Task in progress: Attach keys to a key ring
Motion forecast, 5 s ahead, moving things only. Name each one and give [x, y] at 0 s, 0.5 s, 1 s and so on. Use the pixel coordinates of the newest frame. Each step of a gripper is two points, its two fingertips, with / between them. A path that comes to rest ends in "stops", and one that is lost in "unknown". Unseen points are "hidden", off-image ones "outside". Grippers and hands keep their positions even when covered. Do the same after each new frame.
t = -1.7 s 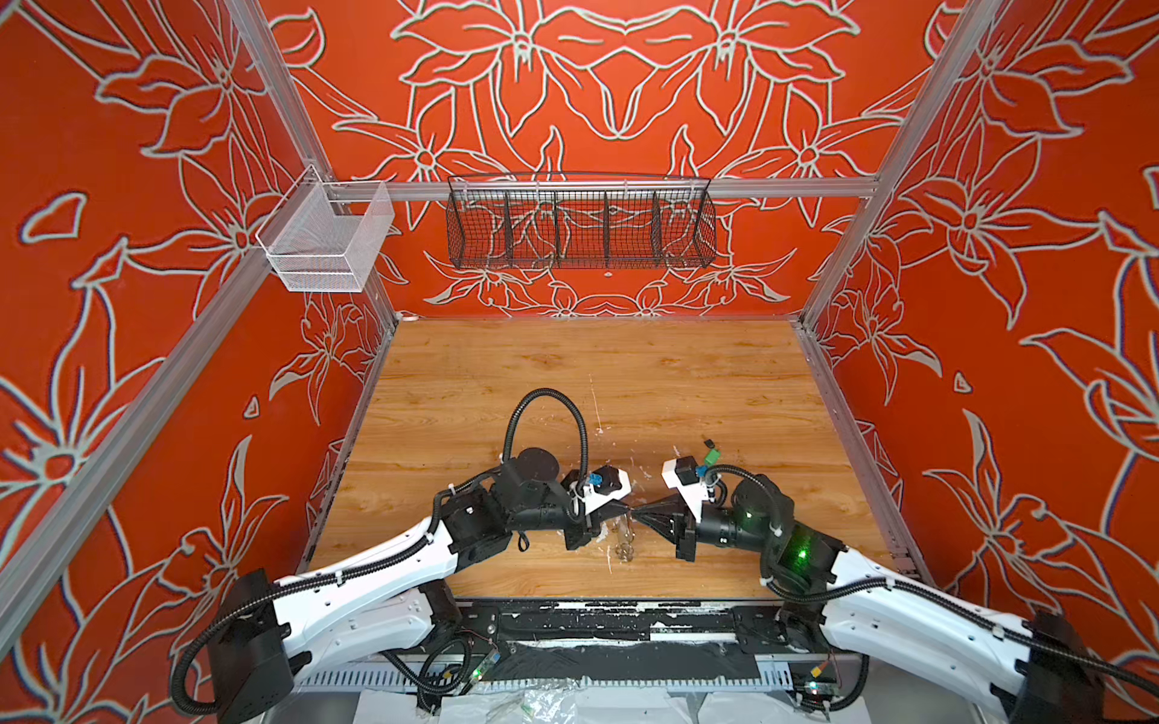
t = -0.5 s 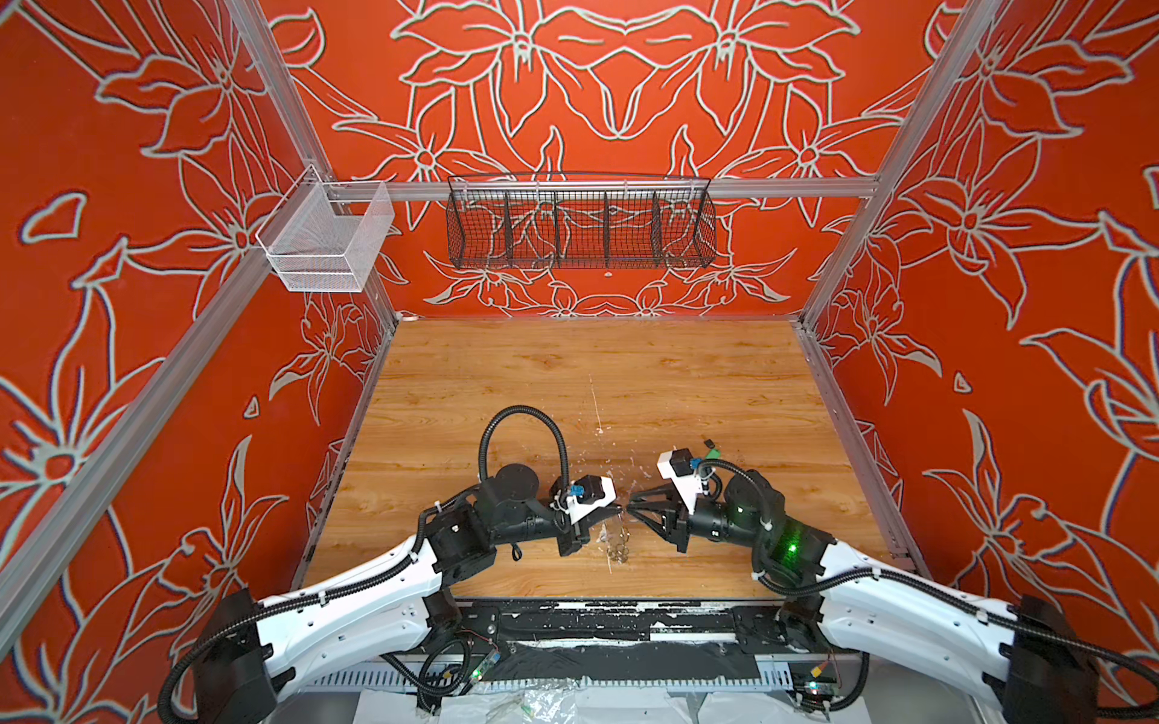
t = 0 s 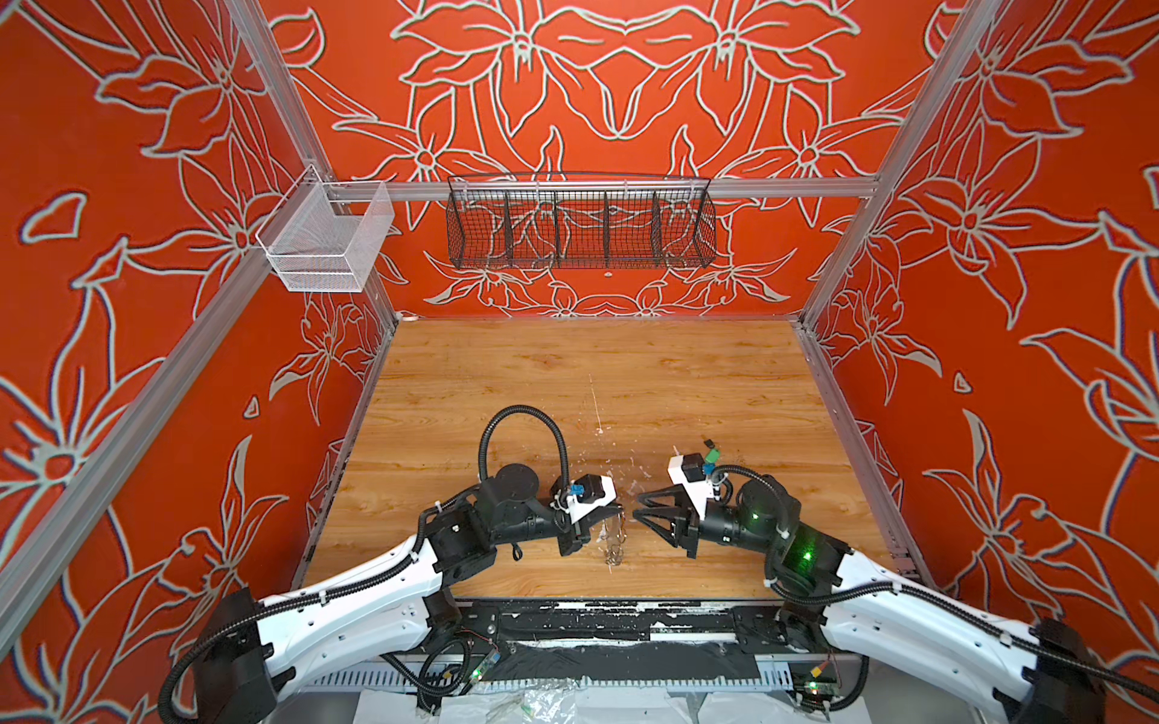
metal key ring plate: [612, 539] [614, 541] [608, 540] [602, 535] [600, 534] [599, 536] [611, 532] [625, 513] [634, 479] [627, 462] [625, 478]
left gripper: [621, 507]/[621, 510] [623, 508]/[623, 512] [623, 509]/[623, 512] [624, 507]/[624, 511] [625, 505]/[625, 509] [624, 504]/[623, 510] [614, 494]/[619, 514] [604, 479]/[619, 511] [597, 469]/[622, 495] [594, 463]/[623, 489] [602, 472]/[625, 499]
right gripper: [637, 496]/[632, 514] [628, 505]/[624, 523] [625, 507]/[619, 526] [622, 505]/[616, 527] [621, 508]/[617, 524] [618, 513]/[617, 521] [621, 506]/[621, 512] [632, 488]/[632, 494] [646, 464]/[646, 470] [652, 453]/[652, 460] [646, 463]/[646, 469]

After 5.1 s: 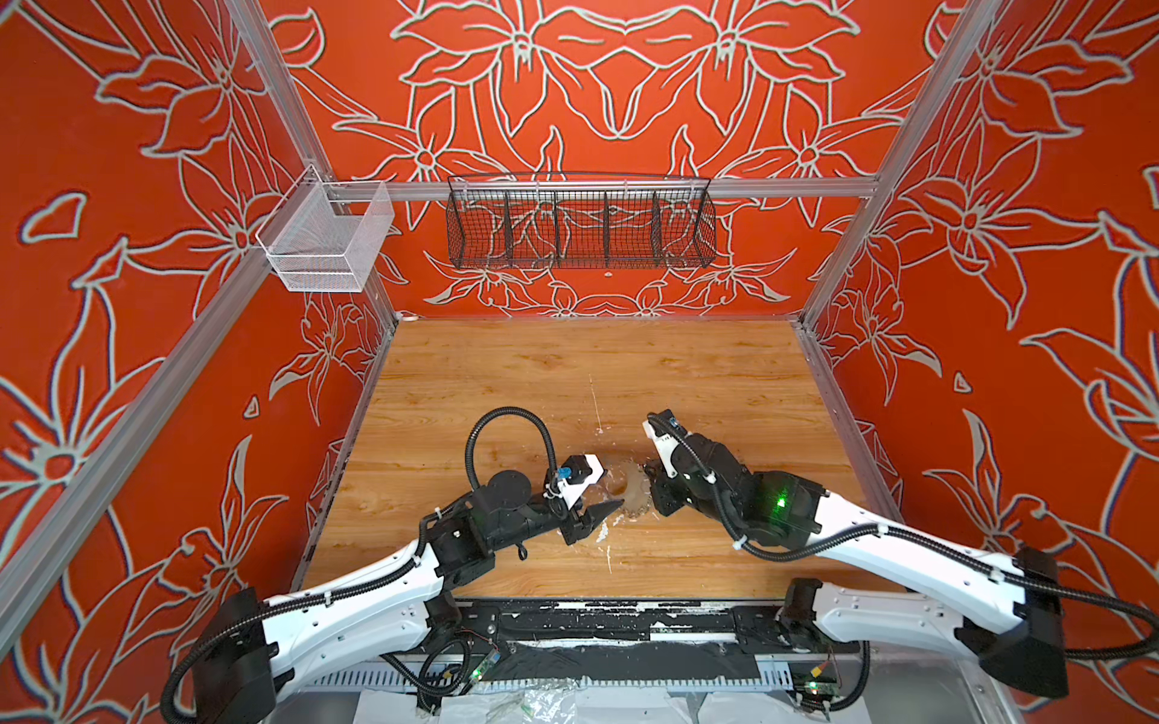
metal key ring plate: [625, 481] [619, 498] stops
left gripper: [603, 474]/[625, 501] [610, 471]/[632, 491] [610, 471]/[630, 491] stops
right gripper: [645, 465]/[645, 471] [630, 472]/[630, 478] stops

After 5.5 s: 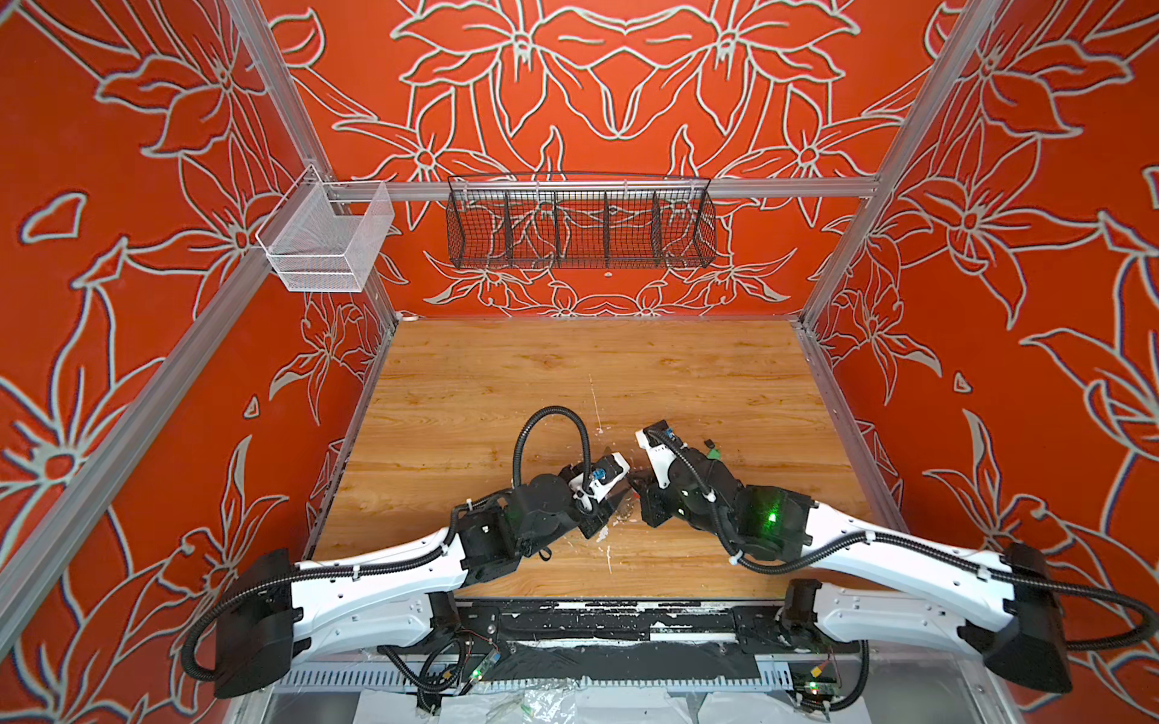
metal key ring plate: [621, 496] [621, 484] [598, 474] [586, 466] [584, 469] [580, 480] [581, 486] [583, 487] [585, 488] [586, 493] [586, 498]
left gripper: [625, 476]/[630, 485] [591, 455]/[608, 466] [559, 445]/[581, 456] [556, 448]/[576, 462] [566, 454]/[586, 472] [568, 454]/[590, 476] [570, 453]/[590, 473] [574, 455]/[590, 468] [579, 456]/[590, 463] [583, 463]/[592, 468] [586, 471]/[593, 476]
right gripper: [630, 476]/[630, 481] [634, 467]/[634, 472] [611, 461]/[611, 467] [592, 458]/[592, 463] [587, 455]/[587, 460] [583, 454]/[584, 460] [585, 456]/[586, 462] [591, 459]/[591, 465] [596, 463]/[597, 468] stops

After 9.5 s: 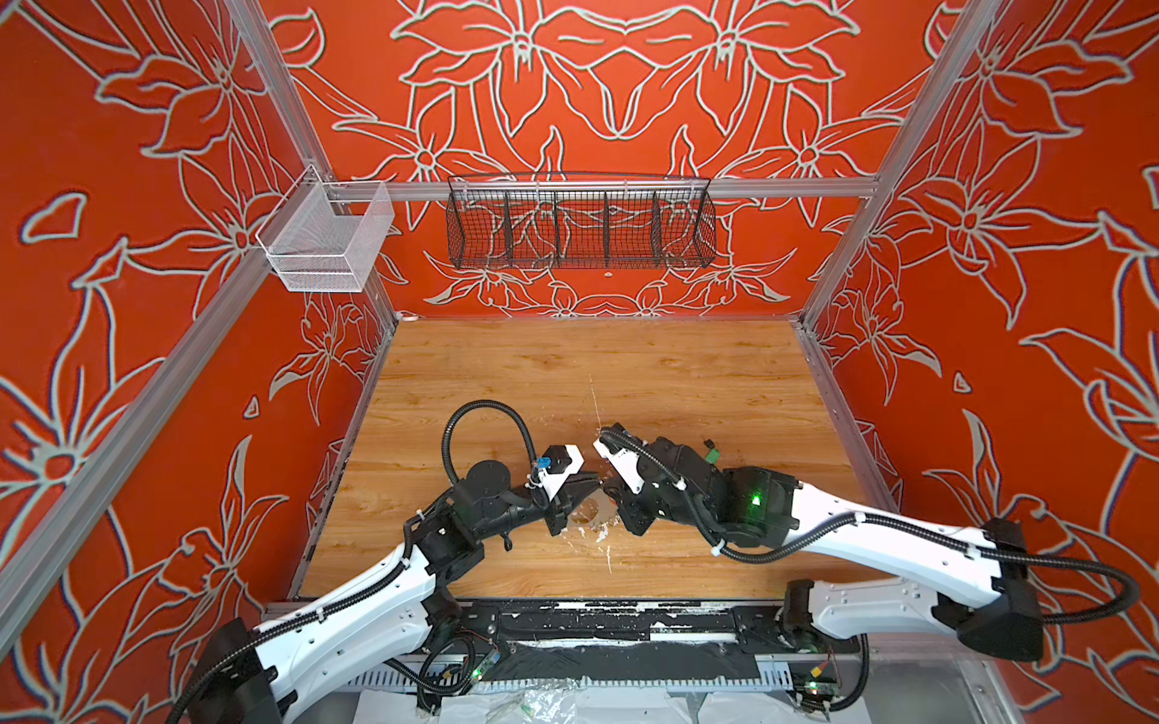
metal key ring plate: [590, 510] [601, 518] [608, 519] [614, 517] [616, 513] [612, 494] [623, 468] [619, 476] [616, 496] stops
left gripper: [596, 474]/[601, 481] [606, 491]/[608, 494] [612, 501]/[614, 505] [615, 504]/[616, 508] [618, 502]/[619, 506] [618, 483]/[627, 512] [571, 461]/[587, 488] [595, 476]/[606, 492] [619, 481]/[627, 490] [628, 469]/[632, 474] [628, 469]/[632, 474]
right gripper: [603, 485]/[603, 491] [612, 494]/[612, 499] [619, 501]/[619, 507] [623, 503]/[623, 508] [626, 500]/[626, 505] [621, 487]/[621, 492] [642, 458]/[642, 465] [639, 467]/[639, 474] [628, 476]/[628, 481] stops

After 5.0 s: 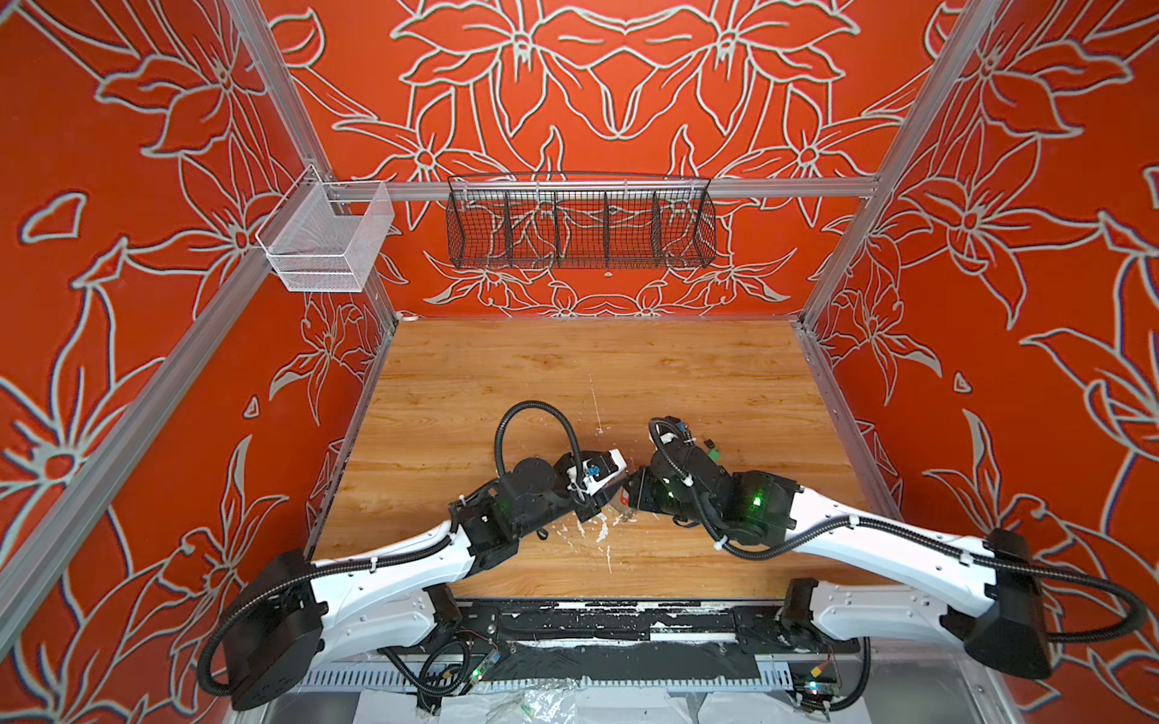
left gripper: [628, 469]/[632, 474] [616, 481]/[618, 487] [614, 480]/[617, 485] [610, 476]/[612, 481] [610, 474]/[612, 480] [612, 469]/[613, 474] [610, 471]/[612, 476] [606, 471]/[608, 476] [602, 471]/[611, 483] [597, 473]/[614, 492] [594, 485]/[610, 496]
right gripper: [627, 478]/[627, 483] [618, 480]/[618, 485] [617, 478]/[617, 484] [616, 481]/[618, 489] [637, 487]/[646, 507] [637, 477]/[631, 491] [627, 465]/[616, 476] [629, 466]/[626, 473] [629, 470]/[629, 475] [625, 475]/[625, 481] [621, 487]/[621, 492]

